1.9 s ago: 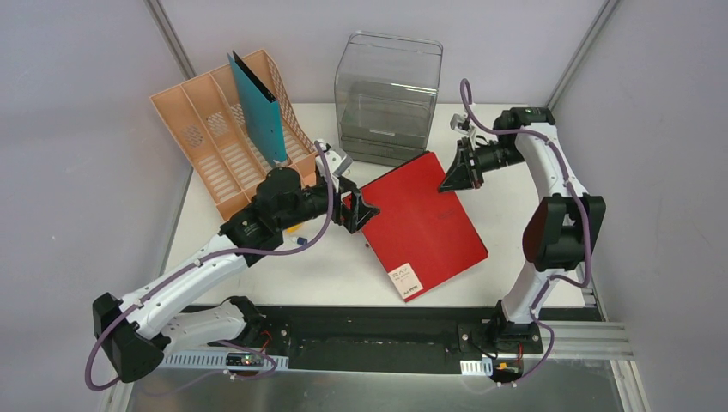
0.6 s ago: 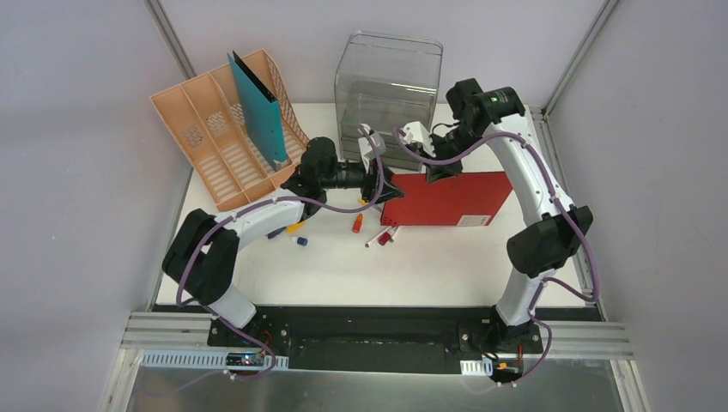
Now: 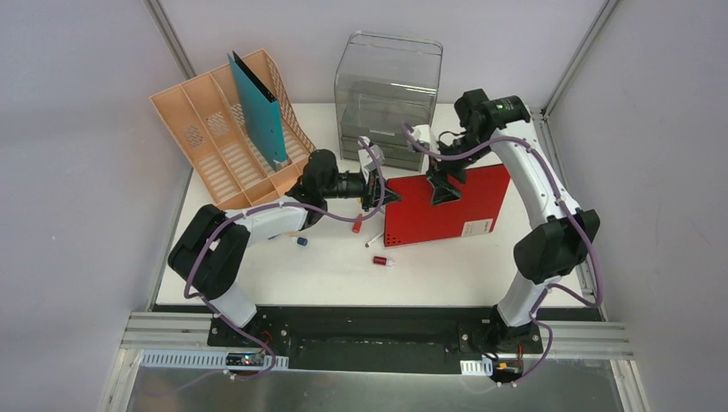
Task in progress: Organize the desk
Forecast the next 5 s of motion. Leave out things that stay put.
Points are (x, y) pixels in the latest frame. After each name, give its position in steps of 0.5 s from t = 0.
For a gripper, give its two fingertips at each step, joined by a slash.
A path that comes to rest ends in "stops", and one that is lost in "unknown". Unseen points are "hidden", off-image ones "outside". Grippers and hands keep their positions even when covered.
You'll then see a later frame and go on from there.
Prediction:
red binder: (445, 205) (437, 195) (444, 191) (453, 188) (461, 186) (458, 186) (464, 184) (469, 183) (461, 187) stops
robot's left gripper: (403, 194)/(403, 195) (395, 192)/(395, 193) (401, 193)/(402, 195) (421, 198)/(422, 199) (439, 205)/(439, 206) (452, 214)/(452, 215) (459, 213)/(460, 240) (405, 179)/(423, 211) (377, 186)/(394, 190) (395, 193)/(405, 195) (399, 187)/(409, 196)
robot's right gripper: (432, 203)/(430, 180) (479, 167)/(494, 148) (486, 164)/(496, 159) (494, 145)/(500, 161) (492, 151)/(497, 172) (490, 174)/(490, 177) (498, 174)/(498, 174) (504, 172)/(504, 172) (496, 171)/(496, 171) (494, 168)/(494, 168) (490, 169)/(490, 169)

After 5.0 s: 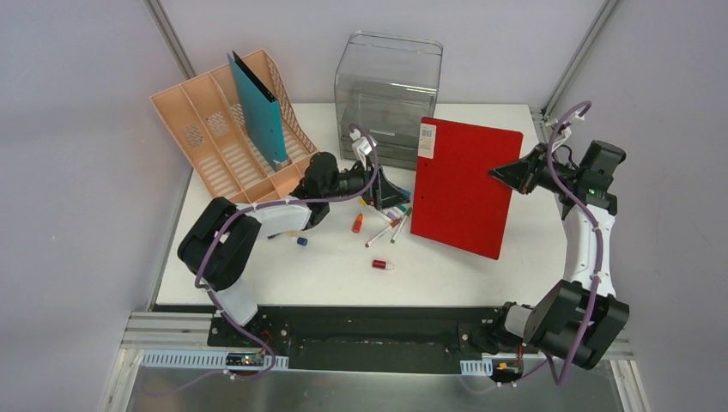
red binder: (465, 187) (457, 192) (457, 195) (457, 198) (453, 198) (456, 190) (457, 200) (441, 188) (412, 173) (359, 171) (308, 171)
white marker with brown cap: (381, 233) (381, 233) (380, 234) (381, 234) (376, 240) (368, 248) stops
robot's left gripper: (400, 188)/(410, 197) (415, 192)/(424, 215) (404, 188)/(413, 212) (410, 169)/(414, 200) (417, 177)/(418, 200) (425, 185)/(424, 190) (428, 182)/(427, 203) (431, 186)/(431, 192) (385, 174)/(388, 179) (338, 177)/(343, 180) (294, 175)/(302, 176)
robot's right gripper: (490, 170)/(490, 169) (480, 189)/(480, 189) (481, 201)/(481, 201) (479, 219)/(485, 201) (481, 216)/(492, 185) (487, 201)/(497, 177) (482, 207)/(490, 184) (485, 204)/(497, 176) (499, 177)/(521, 158) (479, 189)/(491, 182) (477, 185)/(489, 177)

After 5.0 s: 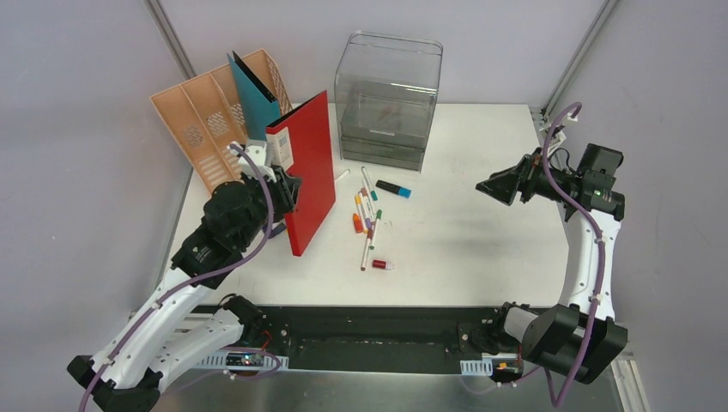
red binder: (304, 171) (261, 156) (250, 161) (243, 140) (231, 116) (225, 114) (227, 118) stops
robot's left gripper: (292, 174)/(300, 175) (254, 167)/(262, 168) (242, 175)/(251, 175) (243, 149)/(251, 147) (230, 127)/(238, 125) (225, 120)/(232, 117) (225, 121)/(232, 119) (219, 142)/(246, 130) (249, 147)/(279, 139) (339, 176)/(359, 177) (359, 173)/(379, 165)

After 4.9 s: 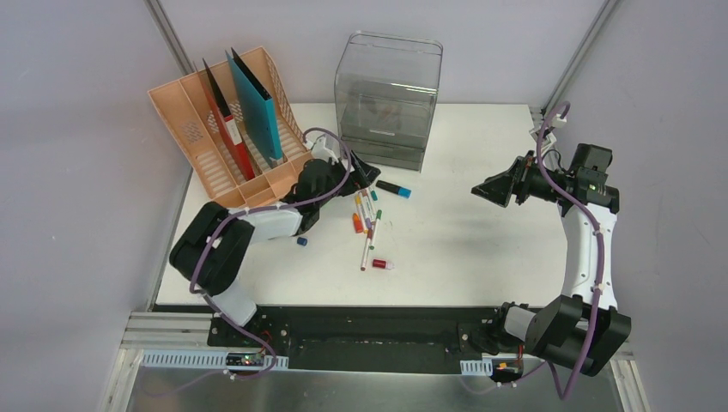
robot's left gripper: (359, 176)/(379, 169) (367, 155)/(381, 145) (377, 138)/(381, 132) (380, 132)/(380, 131) (379, 136)/(379, 135) (377, 132)/(381, 125) (380, 130)/(382, 126) (380, 129)/(380, 128) stops
robot's right gripper: (472, 189)/(484, 182) (471, 189)/(483, 182) (471, 189)/(483, 181) (470, 189)/(482, 181) (469, 190)/(481, 182) (469, 190)/(480, 182) (468, 190)/(480, 182) (468, 190)/(479, 183) (452, 190)/(462, 184) (426, 162)/(438, 157) (413, 137)/(424, 139)

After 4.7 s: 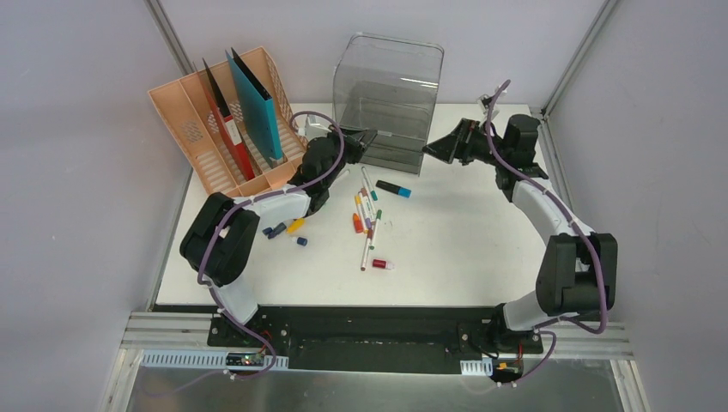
robot's left gripper: (376, 131)/(376, 130) (377, 132)/(377, 131) (379, 133)/(379, 132) (382, 144)/(390, 138) (346, 174)/(367, 181) (312, 208)/(340, 217) (303, 212)/(333, 221) (308, 217)/(335, 225) (345, 219)/(366, 226) (371, 240)/(388, 263) (384, 245)/(390, 278)
robot's right gripper: (423, 148)/(435, 147) (411, 134)/(422, 137) (412, 134)/(420, 136) (420, 134)/(421, 134) (425, 133)/(426, 133) (430, 132)/(431, 132) stops

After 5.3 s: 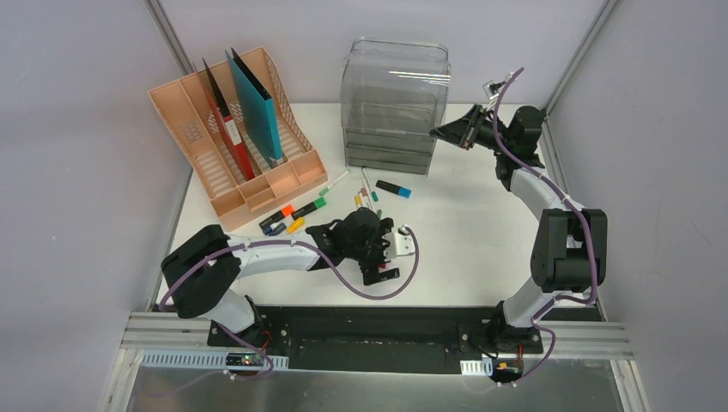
small red bottle: (382, 264) (382, 264) hidden hidden (372, 223) (370, 221) (372, 195) (376, 163) (379, 130) (376, 119) (374, 122)
robot's left gripper: (387, 243)/(391, 277) (386, 246)/(389, 273) (387, 253)/(388, 264) (392, 251)/(392, 253) (383, 223)/(385, 225) (366, 212)/(368, 213) (366, 197)/(368, 197) (381, 152)/(382, 151) (376, 124)/(377, 122) (369, 110)/(370, 109) (365, 112)/(372, 103)

